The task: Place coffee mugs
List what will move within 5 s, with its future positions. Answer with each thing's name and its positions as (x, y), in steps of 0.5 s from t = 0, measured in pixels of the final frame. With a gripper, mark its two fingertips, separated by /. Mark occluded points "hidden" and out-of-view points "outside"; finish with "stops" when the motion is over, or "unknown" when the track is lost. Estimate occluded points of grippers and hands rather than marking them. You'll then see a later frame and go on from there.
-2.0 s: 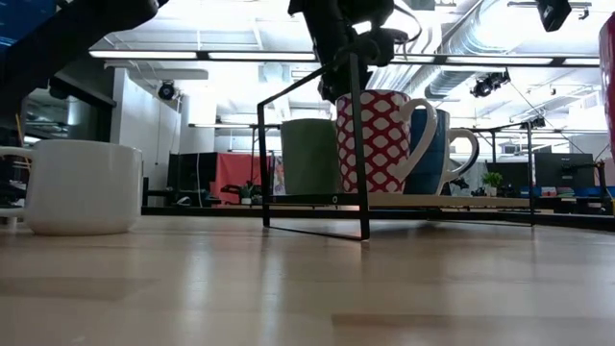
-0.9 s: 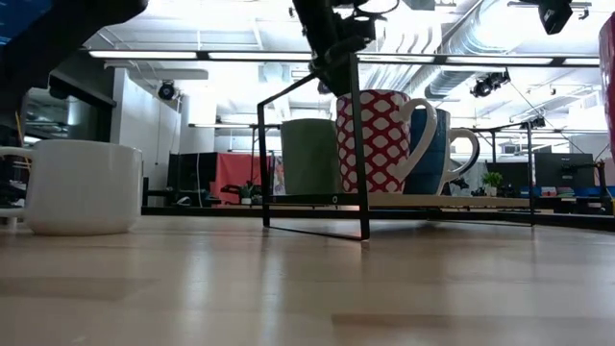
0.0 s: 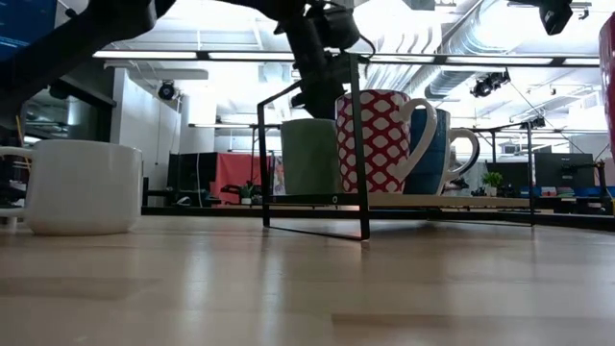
robot's left gripper: (334, 132)/(338, 131) (331, 139)/(335, 139) (335, 139)/(338, 138) (331, 140)/(335, 139) (310, 122)/(313, 122) (261, 45)/(262, 42) (158, 59)/(155, 55) (97, 122)/(95, 121) (100, 157)/(99, 157) (103, 164)/(101, 165) (116, 182)/(112, 183)

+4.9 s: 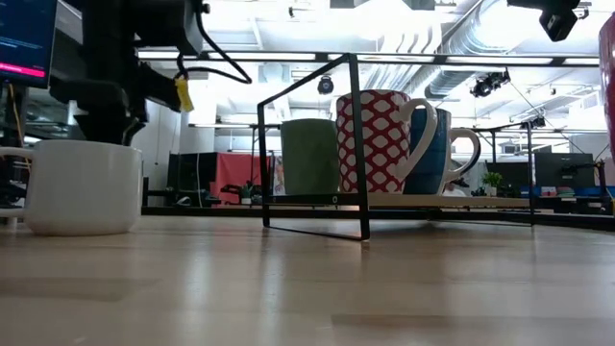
white mug: (77, 187) (95, 168) (137, 133) (227, 99) (302, 115) (336, 128) (323, 130) (329, 158) (319, 179) stops
robot's left gripper: (118, 178)/(114, 179) (115, 181)/(115, 181) (156, 142)/(155, 142) (244, 125)/(244, 125) (317, 140)/(317, 140) (331, 147)/(331, 147) (320, 153)/(320, 153) (321, 175)/(321, 174) (317, 174)/(321, 170) (334, 133)/(343, 119) (265, 30)/(255, 13)
robot's right gripper: outside/(508, 2) outside/(510, 0) outside outside outside outside outside outside outside outside/(523, 16) (534, 4)/(527, 23)

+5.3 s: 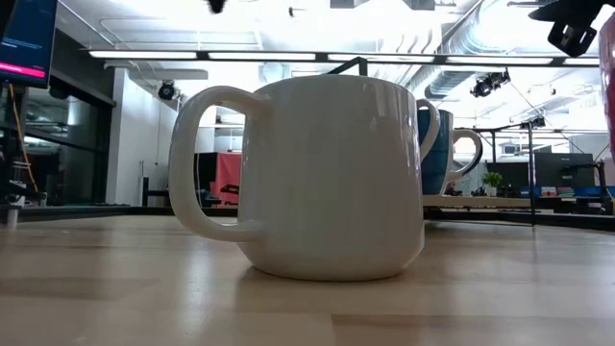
solid red mug: (613, 111) (613, 111) (613, 111) (613, 111) (613, 111) (613, 111) (613, 111) (613, 111) (612, 106) (608, 85) (577, 67)
robot's left gripper: (218, 15)/outside (98, 41)/(78, 26) (85, 81)/(70, 69) (109, 82)/(98, 74) (126, 73)/(118, 63) (130, 71)/(122, 61) (131, 71)/(123, 61) (133, 71)/(126, 61) (135, 70)/(129, 60) (137, 70)/(131, 60) (147, 68)/(142, 61)
robot's right gripper: outside/(530, 17) outside outside outside outside outside outside outside outside outside outside

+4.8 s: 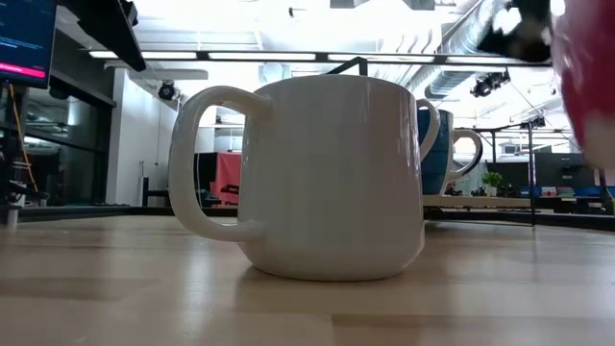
solid red mug: (605, 72) (535, 60) (464, 47) (423, 68) (418, 112) (420, 128) (440, 154) (433, 154) (432, 165) stops
robot's left gripper: (144, 69)/(139, 60) (148, 68)/(144, 60) (154, 65)/(151, 57) (166, 68)/(166, 60) (177, 71)/(180, 63) stops
robot's right gripper: (600, 79)/(600, 79) outside (428, 14)/(428, 14) (428, 78)/(428, 78) (427, 115)/(427, 115) (421, 130)/(421, 130) (437, 156)/(437, 156) (421, 157)/(421, 157) (425, 165)/(425, 165) (435, 165)/(435, 165) (437, 166)/(438, 166)

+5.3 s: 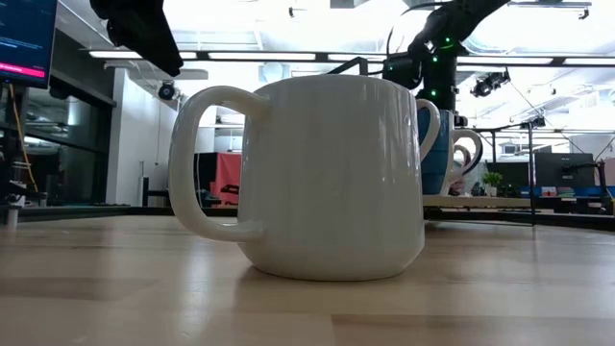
robot's right gripper: (436, 166)/(440, 165) (425, 141)/(430, 140) (423, 122)/(427, 124) (404, 127)/(406, 128) (404, 145)/(406, 146) (413, 147)/(415, 147) (418, 149)/(419, 149) (419, 150)/(421, 150) (437, 146)/(438, 146) (445, 147)/(446, 146) (445, 148)/(446, 148)

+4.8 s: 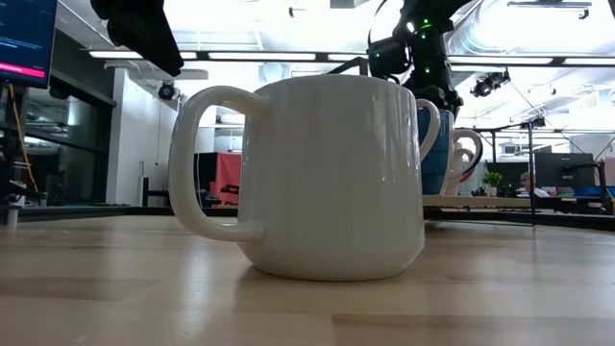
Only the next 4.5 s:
robot's left gripper: (180, 74)/(182, 68) (180, 74)/(182, 67) (180, 74)/(183, 67) (179, 74)/(182, 67) (179, 74)/(181, 68) (179, 74)/(181, 68) (177, 75)/(179, 68) (155, 77)/(154, 64) (50, 58)/(33, 39) outside
robot's right gripper: (445, 148)/(446, 147) (443, 149)/(444, 149) (438, 150)/(439, 149) (453, 136)/(453, 136) (470, 61)/(470, 63) (552, 43)/(551, 47) (526, 104)/(523, 110) (484, 97)/(481, 104) (485, 99)/(483, 106) (509, 126)/(506, 141)

